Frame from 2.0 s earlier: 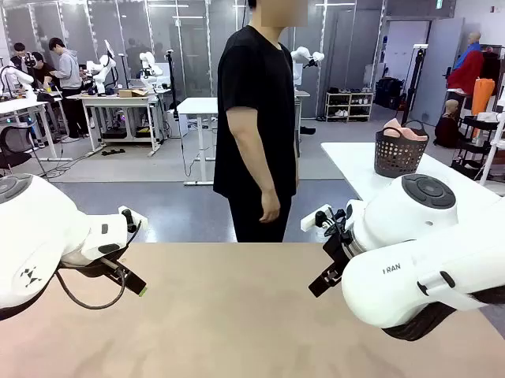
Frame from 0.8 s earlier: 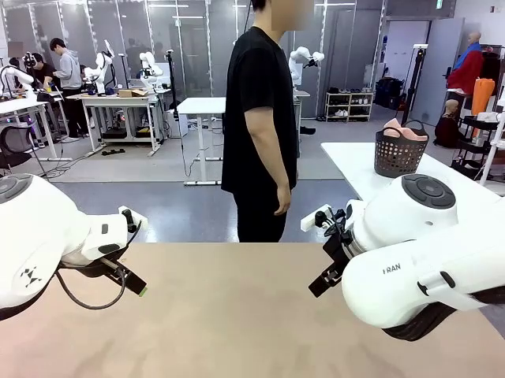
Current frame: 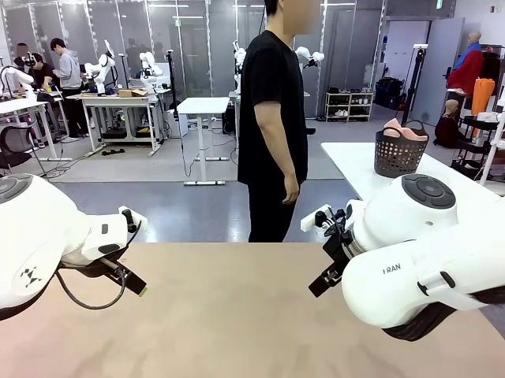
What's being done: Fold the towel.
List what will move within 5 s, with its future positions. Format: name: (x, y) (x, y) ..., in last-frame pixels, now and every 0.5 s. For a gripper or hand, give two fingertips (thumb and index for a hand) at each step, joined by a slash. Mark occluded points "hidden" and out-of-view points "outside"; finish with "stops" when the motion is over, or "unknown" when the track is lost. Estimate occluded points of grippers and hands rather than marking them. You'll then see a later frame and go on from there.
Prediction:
black perforated basket: (400, 151) (400, 151) (400, 151) (400, 151) (400, 151) (400, 151) (400, 151) (396, 150) (382, 149) (344, 156) (357, 197)
pink towel: (400, 144) (400, 144) (400, 144) (400, 144) (400, 144) (400, 144) (400, 144) (396, 143) (381, 143) (343, 151) (356, 187)
hand on the left: (297, 197)/(288, 204) (302, 195)/(294, 201) (308, 199)/(301, 206) (308, 205)/(300, 211) (309, 206)/(300, 213) (307, 202)/(298, 208) (305, 198)/(297, 204) (295, 196)/(286, 202) (283, 200)/(274, 205) (261, 216)/(254, 222) (209, 226)/(204, 235)
hand on the right: outside outside outside outside outside outside (372, 122)/(376, 134) (370, 128)/(372, 140) (361, 131)/(359, 143) (333, 126)/(326, 135) (347, 158)/(345, 168)
robot's left gripper: (142, 292)/(117, 274) (133, 254)/(108, 242) (76, 185)/(61, 196) (9, 180)/(6, 204) outside outside stops
robot's right gripper: (341, 273)/(314, 292) (349, 227)/(320, 239) (385, 193)/(367, 179) (450, 225)/(450, 191) (497, 250)/(503, 213) outside stops

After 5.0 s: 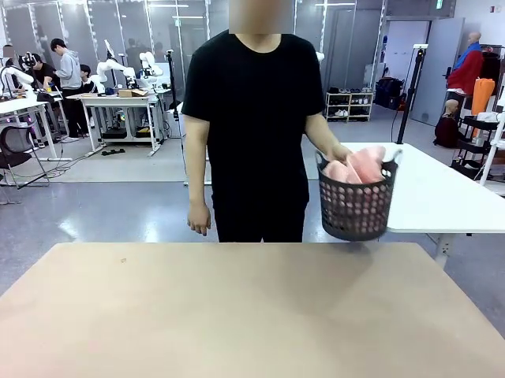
black perforated basket: (357, 197) (387, 235) stops
pink towel: (356, 187) (387, 224) (387, 224) (376, 200) (267, 154) (254, 187) (241, 220) (229, 254) (234, 237) (237, 223) (232, 225)
hand on the left: (209, 226)/(204, 235) (274, 221)/(271, 232) (387, 208)/(384, 225) (366, 165)/(358, 180) outside outside outside (215, 200)/(210, 208) (164, 197)/(171, 209) (146, 163)/(153, 177) (136, 165)/(143, 179)
hand on the right: (347, 158)/(345, 168) (387, 187)/(382, 196) (387, 190)/(382, 198) (387, 190)/(382, 198) (392, 194)/(382, 199) (354, 197)/(347, 206) (316, 201)/(312, 212) (278, 204)/(278, 219) (304, 168)/(297, 178) (327, 164)/(321, 175) (326, 170)/(319, 181)

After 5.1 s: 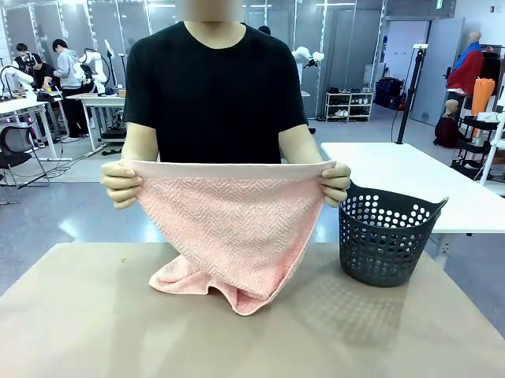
pink towel: (231, 227) (236, 229) (238, 226) (239, 222) (239, 221) (238, 220) (237, 219) stops
hand on the left: (134, 168)/(142, 181) (139, 171)/(148, 186) (142, 167)/(150, 182) (142, 159)/(151, 173) (145, 151)/(153, 173) (144, 150)/(151, 172) (141, 148)/(148, 170) (138, 145)/(145, 168) (134, 143)/(141, 165) stops
hand on the right: (324, 172)/(318, 182) (333, 174)/(329, 185) (335, 170)/(329, 180) (337, 168)/(331, 178) (339, 164)/(333, 175) (339, 163)/(332, 174) (338, 161)/(332, 172) (338, 158)/(334, 169) (342, 155)/(339, 166) stops
robot's left gripper: outside outside outside (7, 111)/(17, 102) (12, 110)/(26, 100) (16, 109)/(32, 97) (75, 102)/(93, 81) (124, 110)/(142, 84) (148, 129)/(166, 102) (161, 159)/(178, 133) (171, 183)/(181, 166)
robot's right gripper: outside outside (503, 157)/(503, 137) (434, 124)/(436, 122) (428, 122)/(428, 127) (426, 122)/(426, 127) (391, 109)/(397, 132) (339, 111)/(349, 140) (330, 122)/(339, 151) (323, 141)/(329, 169) (318, 168)/(323, 195)

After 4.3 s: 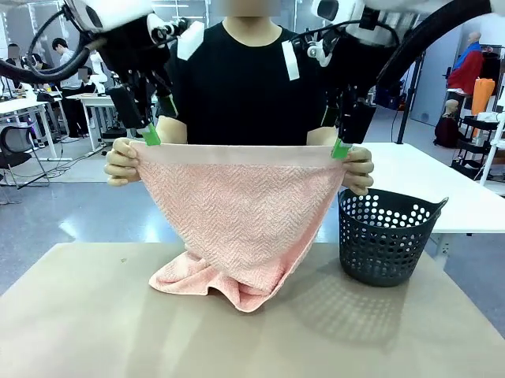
pink towel: (237, 216) (237, 216) (238, 216) (238, 217) (238, 217) (240, 218) (242, 219) (244, 219) (250, 201) (251, 190) (244, 201)
hand on the left: (133, 143)/(139, 163) (135, 142)/(140, 162) (138, 142)/(142, 161) (140, 142)/(144, 161) (140, 141)/(144, 161) (140, 142)/(143, 164) outside outside outside (247, 124)/(253, 141) outside
robot's left gripper: (156, 145)/(174, 119) (165, 178)/(180, 153) (174, 181)/(179, 173) (175, 179)/(178, 174) stops
robot's right gripper: (327, 130)/(335, 158) (319, 158)/(324, 186) (317, 185)/(318, 191) (316, 180)/(316, 181) stops

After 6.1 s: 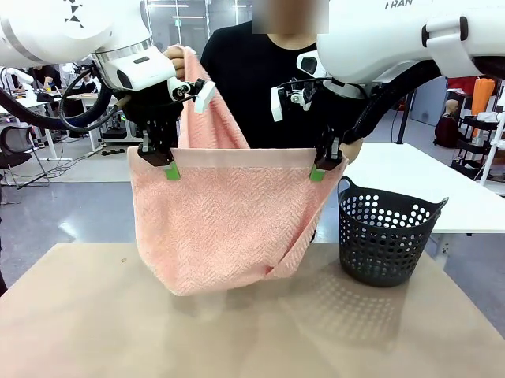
pink towel: (231, 198) (223, 194) (237, 204) (232, 206) (239, 206) (236, 217) (238, 220) (238, 223) (239, 223) stops
hand on the left: (182, 50)/(185, 62) (133, 99)/(132, 113) outside (197, 106)/(200, 117) (182, 103)/(180, 115) (166, 108)/(163, 120) (142, 128)/(143, 141) (135, 147)/(133, 166) (138, 147)/(142, 163) (140, 144)/(147, 160) (143, 140)/(149, 155)
hand on the right: outside outside outside outside (288, 143)/(291, 153) (341, 143)/(342, 157) (346, 150)/(347, 168) (342, 149)/(337, 168) (343, 147)/(339, 162) (344, 146)/(340, 160) (346, 143)/(342, 156)
robot's left gripper: (176, 177)/(176, 177) (176, 177)/(176, 177) (176, 177)/(176, 177) (176, 177)/(176, 177) (176, 177)/(176, 177) (176, 177)/(176, 177) (176, 177)/(176, 177) (176, 177)/(176, 177) (176, 177)/(176, 177) (174, 180)/(178, 174) (162, 177)/(175, 154)
robot's right gripper: (315, 178)/(315, 179) (314, 178)/(315, 179) (314, 178)/(315, 179) (314, 178)/(315, 179) (314, 178)/(315, 179) (314, 178)/(315, 179) (314, 178)/(315, 179) (315, 178)/(315, 178) (315, 177)/(315, 177) (315, 174)/(315, 180) (317, 156)/(319, 181)

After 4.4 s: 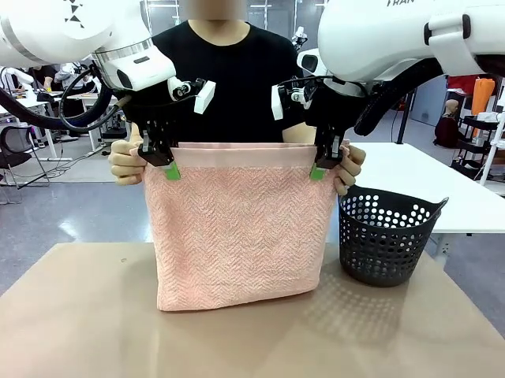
pink towel: (240, 223) (241, 221) (245, 214) (246, 215) (246, 213) (245, 211) (245, 212) (245, 214) stops
hand on the left: (140, 145)/(147, 161) (143, 140)/(149, 156) (144, 137)/(151, 150) (144, 132)/(155, 146) (137, 130)/(155, 143) (135, 127)/(152, 141) (135, 128)/(153, 141) (136, 130)/(153, 142) (135, 133)/(149, 147) (135, 137)/(144, 152) (134, 174)/(137, 191)
hand on the right: (343, 146)/(340, 160) (346, 145)/(342, 158) (349, 135)/(343, 146) (347, 131)/(342, 142) (358, 135)/(342, 141) (354, 132)/(343, 142) (353, 135)/(344, 144) (351, 137)/(343, 146) (347, 155)/(340, 169) (341, 178)/(336, 197) (337, 197)/(333, 220)
robot's left gripper: (174, 180)/(178, 174) (165, 180)/(178, 156) (153, 160)/(164, 134) (151, 133)/(160, 103) (162, 139)/(170, 109) (183, 166)/(191, 139) (191, 167)/(194, 159) (191, 166)/(192, 161) stops
robot's right gripper: (315, 177)/(315, 177) (316, 162)/(318, 182) (321, 132)/(323, 158) (324, 96)/(323, 131) (321, 114)/(322, 146) (319, 133)/(321, 160) (317, 163)/(317, 166) (316, 162)/(316, 165) stops

